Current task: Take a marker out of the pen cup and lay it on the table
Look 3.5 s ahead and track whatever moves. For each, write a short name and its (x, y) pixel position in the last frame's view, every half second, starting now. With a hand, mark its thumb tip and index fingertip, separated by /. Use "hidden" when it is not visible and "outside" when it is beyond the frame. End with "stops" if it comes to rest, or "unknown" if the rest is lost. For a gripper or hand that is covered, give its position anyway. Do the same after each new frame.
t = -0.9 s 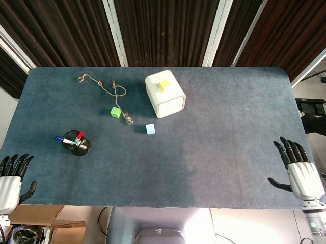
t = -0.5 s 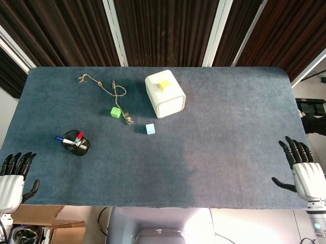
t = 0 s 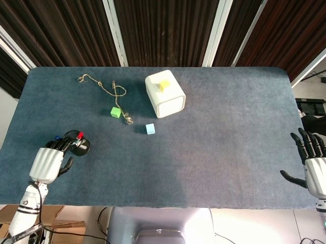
black-capped white marker: (74, 145) (74, 145) (73, 145) (73, 145) hidden hidden hidden (128, 136)
left robot hand: (71, 158)/(73, 142) (76, 152)/(76, 140) (75, 150)/(75, 141) (73, 147)/(73, 140) (86, 142)/(87, 134) (121, 137)/(124, 129) (124, 141)/(128, 126) (91, 143)/(93, 114)
right robot hand: (281, 171)/(291, 134) (279, 173)/(288, 136) (279, 174)/(289, 137) (279, 174)/(290, 137) (279, 174)/(289, 137) (280, 175)/(291, 137) (281, 175)/(291, 138) (281, 177)/(289, 140)

